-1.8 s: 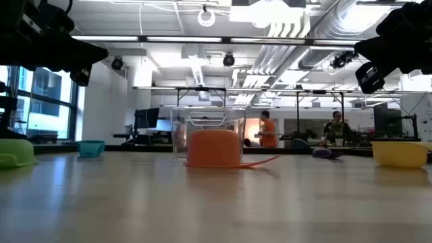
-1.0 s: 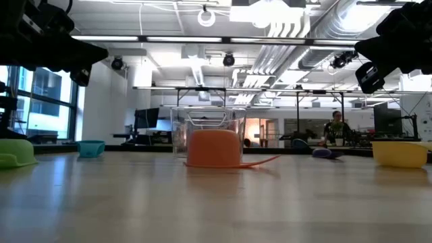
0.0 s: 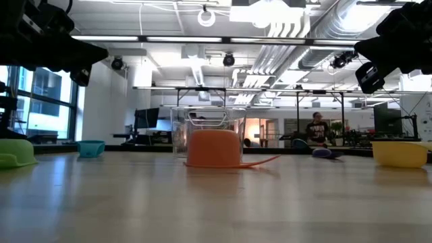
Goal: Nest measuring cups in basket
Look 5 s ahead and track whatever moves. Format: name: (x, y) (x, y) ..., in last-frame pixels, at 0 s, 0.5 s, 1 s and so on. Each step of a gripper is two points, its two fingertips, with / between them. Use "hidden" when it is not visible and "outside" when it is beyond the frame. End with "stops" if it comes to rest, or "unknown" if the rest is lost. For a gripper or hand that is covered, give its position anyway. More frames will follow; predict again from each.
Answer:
robot's right gripper: (356, 49)/(356, 49) (356, 49)/(356, 49) (357, 48)/(357, 48) (356, 49)/(356, 49) (346, 19)/(346, 19) outside (394, 72)/(419, 82) (403, 125)/outside (398, 113)/outside (333, 42)/(353, 65) (281, 112)/(309, 134)

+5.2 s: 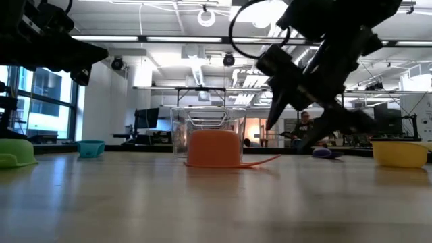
orange measuring cup: (219, 150) (219, 150) (219, 150) (217, 146) (215, 118) (225, 76) (213, 120) (204, 130) (231, 137) (244, 141) (242, 141)
robot's right gripper: (268, 131)/(296, 152) (254, 148)/(283, 169) (261, 156)/(274, 165) (270, 160)/(273, 162) (270, 91)/(270, 91) (266, 56)/(266, 56) (240, 83)/(240, 83) (230, 92)/(230, 90) (240, 98)/(238, 97) (273, 72)/(275, 89) (251, 103)/(253, 119)

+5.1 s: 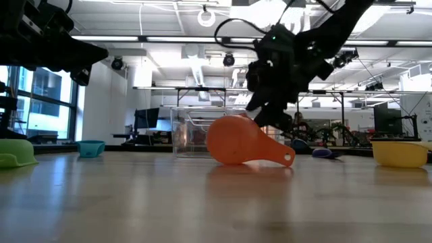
orange measuring cup: (242, 141) (246, 139) (266, 129) (276, 132) (279, 136) (275, 141) (269, 146) stops
robot's left gripper: (108, 54)/(108, 54) (108, 54)/(107, 54) (108, 54)/(107, 54) (108, 54)/(107, 54) (108, 54)/(107, 54) (108, 54)/(107, 54) (108, 54)/(107, 54) (108, 54)/(108, 54) (108, 9)/(108, 8) outside outside
robot's right gripper: (248, 111)/(250, 127) (236, 106)/(237, 120) (252, 109)/(253, 111) (289, 106)/(289, 106) (273, 127)/(273, 127) (278, 124)/(275, 127) (289, 82)/(285, 92) (280, 15)/(281, 46) (260, 8)/(264, 35) (259, 9)/(263, 36) outside/(266, 25)

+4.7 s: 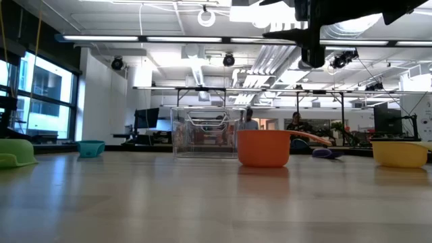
blue measuring cup: hidden hidden hidden hidden hidden (375, 170) (299, 168) (261, 167) stops
robot's right gripper: (261, 6)/(263, 34) outside/(272, 22) outside/(385, 14) outside outside (390, 127)/(390, 127) (236, 74)/(236, 74) (328, 63)/(328, 63) (323, 58)/(323, 58) (322, 64)/(322, 64) (318, 69)/(318, 69)

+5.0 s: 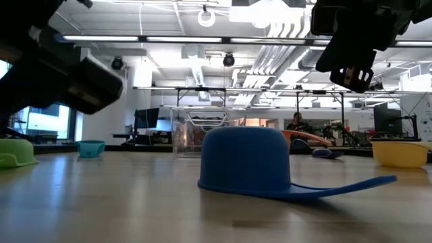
red measuring cup: hidden hidden hidden hidden (44, 27) hidden hidden hidden (307, 22) (279, 52) (261, 81)
robot's right gripper: (318, 69)/(318, 69) (314, 71)/(314, 71) (314, 71)/(314, 71) (313, 71)/(313, 71) (311, 48)/(311, 48) outside outside outside outside (303, 71)/(303, 71) (283, 102)/(283, 102)

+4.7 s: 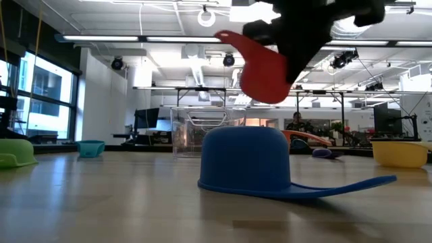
red measuring cup: (261, 72) (261, 88) (261, 104) (261, 117) (261, 124) (266, 143) stops
robot's left gripper: outside outside outside outside outside outside outside (214, 102)/(214, 102) (229, 136)/(229, 136) (259, 128)/(259, 128) (261, 108)/(261, 108)
robot's right gripper: (289, 85)/(289, 85) (279, 112)/(279, 112) (284, 118)/(284, 118) (286, 123)/(286, 123) (291, 123)/(280, 123) (302, 99)/(290, 102) (321, 126)/(321, 126) (316, 148)/(316, 148) (314, 145)/(314, 145) (310, 137)/(310, 137) (293, 118)/(293, 118)

